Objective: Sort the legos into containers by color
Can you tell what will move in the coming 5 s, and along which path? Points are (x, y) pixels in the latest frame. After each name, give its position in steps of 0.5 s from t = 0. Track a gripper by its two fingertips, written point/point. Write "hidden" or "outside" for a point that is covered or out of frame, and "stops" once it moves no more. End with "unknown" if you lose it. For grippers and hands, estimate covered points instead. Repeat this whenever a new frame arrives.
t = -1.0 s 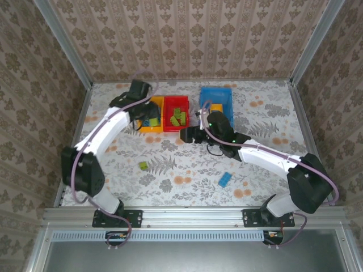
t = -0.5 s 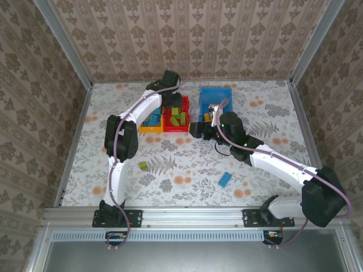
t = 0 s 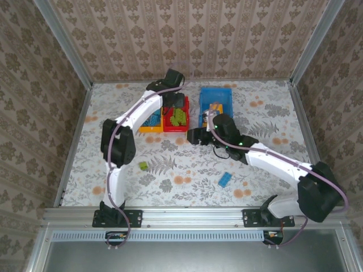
small green lego brick: (143, 165) (143, 165) hidden hidden hidden (170, 114) stops
blue rectangular lego brick: (225, 180) (225, 180) (225, 180) (225, 180) (225, 180) (225, 180) (225, 180) (225, 180) (225, 180) (215, 173) (200, 162)
robot's left gripper: (170, 102)/(180, 103) (121, 132)/(133, 127) (108, 159)/(121, 153) (109, 161)/(122, 156) (142, 140)/(155, 139) (153, 127)/(166, 127) (153, 129)/(167, 130) (196, 157)/(207, 168) (222, 170)/(231, 183) (226, 175)/(229, 179) (205, 159)/(208, 161)
robot's right gripper: (187, 133)/(199, 131) (153, 164)/(163, 155) (139, 173)/(150, 164) (139, 166)/(145, 163) (166, 121)/(172, 120) (167, 106)/(175, 106) (171, 109)/(182, 108) (215, 126)/(229, 125) (251, 138)/(270, 142) (256, 141)/(275, 146) (243, 141)/(259, 143)

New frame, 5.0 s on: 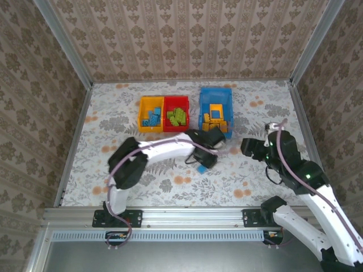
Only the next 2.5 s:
blue rectangular lego brick: (204, 166) (156, 121) (150, 111) stops
robot's left gripper: (207, 161)/(210, 164) (149, 112)/(153, 112) (143, 105)/(153, 104) (123, 111)/(144, 105) (94, 160)/(115, 156) (97, 138)/(117, 135)
robot's right gripper: (245, 141)/(262, 144) (192, 138)/(205, 135) (179, 129)/(192, 127) (220, 115)/(241, 117) (248, 139)/(269, 140) (249, 126)/(269, 128)

